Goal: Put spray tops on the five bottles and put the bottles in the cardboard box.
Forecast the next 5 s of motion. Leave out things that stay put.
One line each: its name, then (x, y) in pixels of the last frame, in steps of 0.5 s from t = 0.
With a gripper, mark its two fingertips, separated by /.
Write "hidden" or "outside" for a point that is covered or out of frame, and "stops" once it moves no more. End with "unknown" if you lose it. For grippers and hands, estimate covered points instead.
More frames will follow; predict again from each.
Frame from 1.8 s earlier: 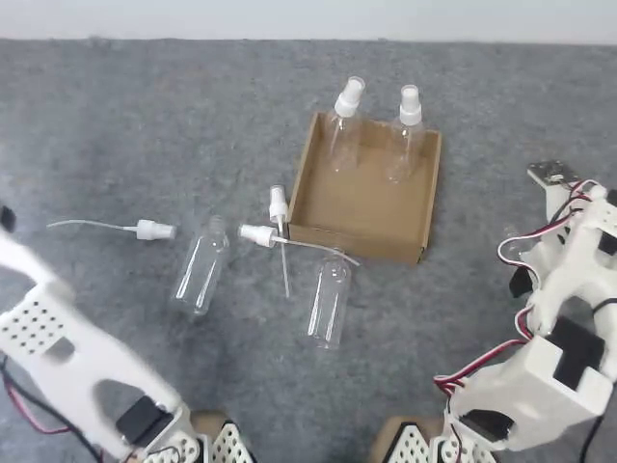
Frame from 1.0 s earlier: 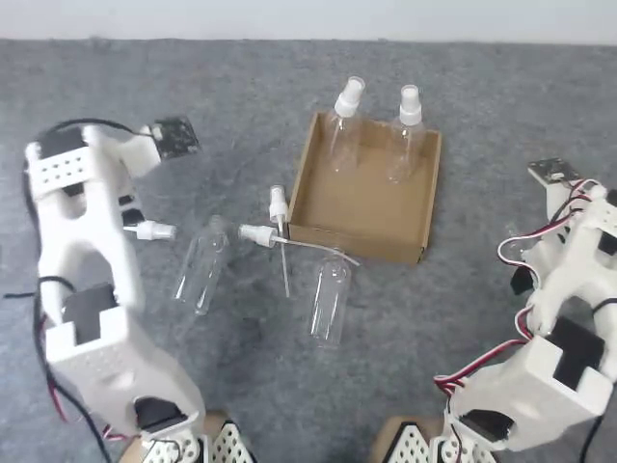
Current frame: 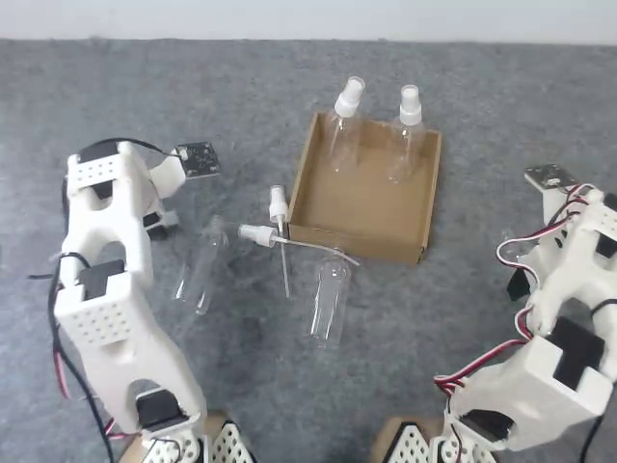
white spray top with tube: (140, 227) (148, 234) (155, 232) (161, 229) hidden hidden hidden hidden (181, 96) (193, 105) (205, 114)
clear plastic bottle: (530, 263) (532, 266) hidden hidden hidden hidden hidden hidden (299, 263) stops
left gripper: (154, 213)/(165, 235) (159, 198)/(184, 213) (165, 197)/(188, 210) (171, 196)/(191, 206) (171, 192)/(191, 199) (168, 185)/(188, 190) (163, 160)/(187, 160) (156, 105)/(189, 99) (153, 64)/(194, 51) (168, 73)/(207, 61) (182, 82)/(220, 71)
right gripper: (510, 295)/(543, 271) (511, 299)/(545, 275) (520, 294)/(554, 274) (529, 289)/(562, 272) (532, 280)/(565, 264) (531, 268)/(564, 251) (483, 261)/(517, 241) (365, 264)/(402, 238) (270, 265)/(311, 234) stops

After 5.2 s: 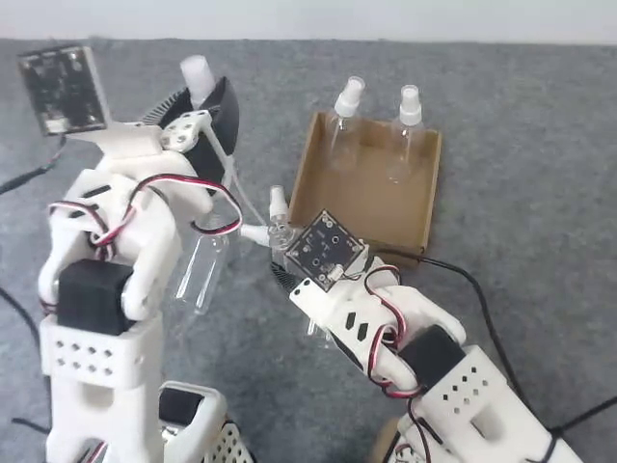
white spray top with tube: (211, 118) (229, 136) (256, 164) (282, 190) (296, 187) (296, 188) (295, 183) (286, 157) (276, 131) (302, 136) (338, 147)
clear plastic bottle: (301, 258) (303, 254) (306, 246) (310, 238) (319, 229) (319, 229) (317, 225) (305, 199) (292, 173) (315, 178) (347, 188)
left gripper: (189, 87)/(226, 76) (207, 109)/(242, 101) (233, 142)/(267, 138) (258, 172)/(290, 173) (241, 155)/(277, 159) (215, 125)/(258, 127) (247, 149)/(291, 155) (246, 178)/(296, 192) (244, 208)/(301, 228) (244, 215)/(302, 237) (237, 210)/(285, 228)
right gripper: (271, 262)/(314, 232) (270, 259)/(310, 226) (268, 254)/(304, 217) (267, 247)/(301, 207) (281, 221)/(321, 193) (281, 220)/(322, 194) (280, 215)/(321, 191) (270, 190)/(314, 168) (260, 165)/(307, 145) (282, 170)/(330, 149) (313, 178)/(361, 158)

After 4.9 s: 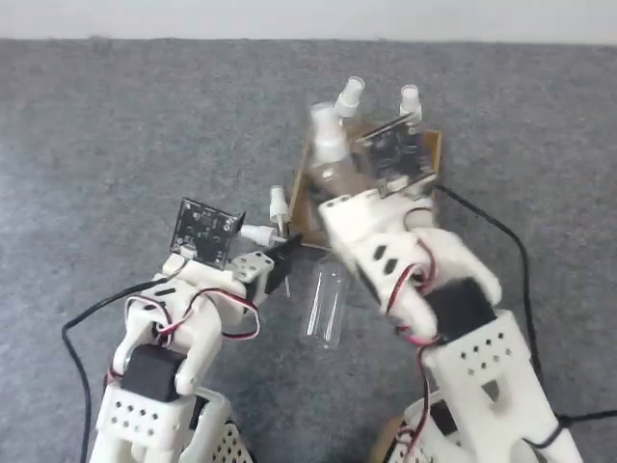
white spray top with tube: (335, 151) (347, 133) (345, 129) (332, 142) (330, 142) (333, 141) (337, 145) hidden (339, 148) stops
clear plastic bottle: (345, 194) (352, 172) (347, 165) (334, 175) (332, 175) (333, 175) (336, 177) stops
left gripper: (245, 212)/(302, 233) (214, 204)/(240, 213) (196, 199)/(203, 201) stops
right gripper: (309, 186)/(359, 162) (321, 157)/(369, 146) (320, 146)/(367, 141) (309, 157)/(354, 151) (308, 158)/(352, 152) (310, 156)/(353, 152) (312, 156)/(361, 151) (309, 145)/(365, 140) (327, 147)/(384, 142) (339, 287)/(390, 275) (300, 309)/(352, 298)

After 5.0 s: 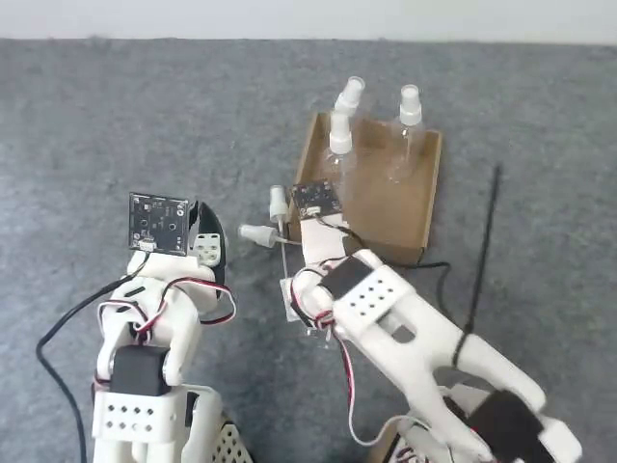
white spray top with tube: (281, 222) (281, 222) (281, 222) (281, 222) (282, 223) (272, 226) (255, 232) (243, 238) (246, 241) (242, 227) (226, 197)
white spray top with tube: (278, 240) (277, 241) (275, 245) (277, 242) (279, 240) (265, 246) (242, 259) (223, 268) stops
left gripper: (197, 200)/(203, 202) (196, 200)/(202, 202) (196, 200)/(204, 203) (215, 195)/(231, 198) (233, 189)/(258, 193) (241, 191)/(269, 195) (242, 196)/(270, 201) (244, 203)/(270, 208) (245, 210)/(267, 215) (242, 198)/(264, 203) (225, 167)/(248, 171)
right gripper: (300, 309)/(352, 298) (302, 314)/(350, 305) (326, 316)/(363, 305) (401, 304)/(439, 298) (477, 292)/(515, 292) (508, 287)/(546, 289) (509, 286)/(548, 288) (510, 286)/(549, 287) (511, 288)/(550, 289) (514, 291)/(552, 290) (519, 286)/(556, 284)

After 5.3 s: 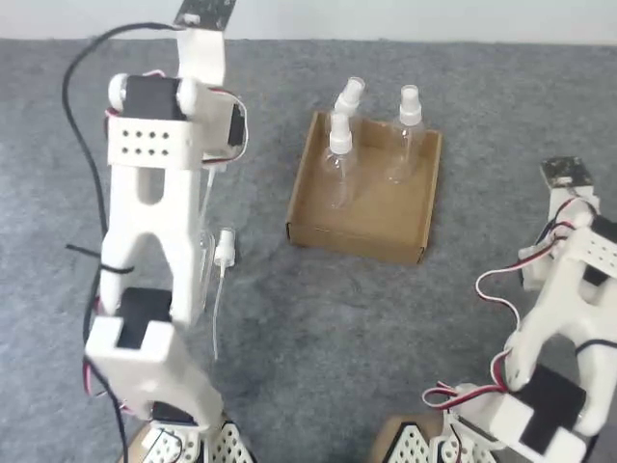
clear plastic bottle: hidden hidden hidden hidden hidden (281, 257) (290, 249) (301, 239) (307, 239) (313, 241) (324, 223)
white spray top with tube: (212, 176) (209, 198) (197, 163) (188, 134) (193, 128) (198, 122) (228, 150) (265, 187) (280, 199) (291, 203) (310, 183)
left gripper: (210, 145)/(233, 149) (207, 162)/(231, 166) (183, 128)/(211, 131) (163, 100)/(194, 100) (164, 94)/(193, 89) (166, 87)/(193, 77) (199, 118)/(226, 110) (240, 158)/(267, 154) (256, 171)/(283, 170) (261, 168)/(297, 173) (240, 171)/(288, 181)
right gripper: (523, 280)/(559, 278) (522, 278)/(555, 262) (462, 252)/(501, 237) (401, 234)/(444, 218) (335, 248)/(377, 225) (269, 262)/(310, 231) (262, 258)/(303, 223) (270, 248)/(311, 212) (275, 249)/(311, 210) (278, 250)/(310, 209) (290, 220)/(332, 188)

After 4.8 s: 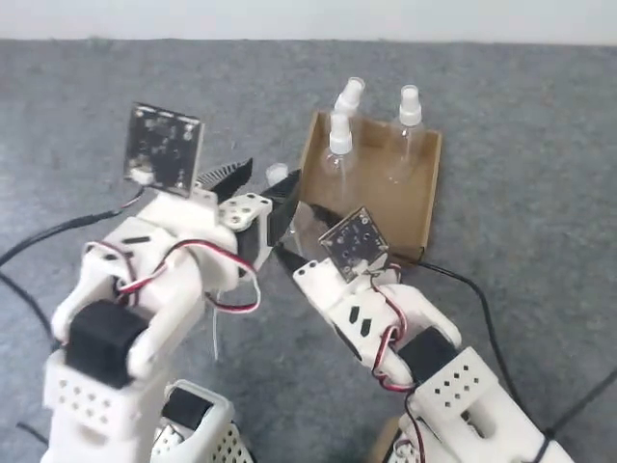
clear plastic bottle: (314, 239) (325, 202) (292, 187) (323, 198) (401, 183) stops
white spray top with tube: (291, 203) (319, 158) (285, 145) (323, 162) (408, 152) (410, 154) (412, 155) (407, 157) (413, 156) (415, 155) (410, 158)
left gripper: (253, 158)/(301, 169) (233, 191)/(283, 205) (254, 216)/(310, 254) (252, 211)/(301, 241) (247, 212)/(266, 218) stops
right gripper: (275, 244)/(311, 205) (296, 192)/(344, 168) (262, 180)/(311, 161) (294, 187)/(346, 174) (378, 165)/(425, 167) (382, 164)/(427, 166) (387, 163)/(430, 166) (382, 167)/(426, 167) (388, 165)/(429, 167) (389, 165)/(429, 167) (384, 166)/(428, 167)

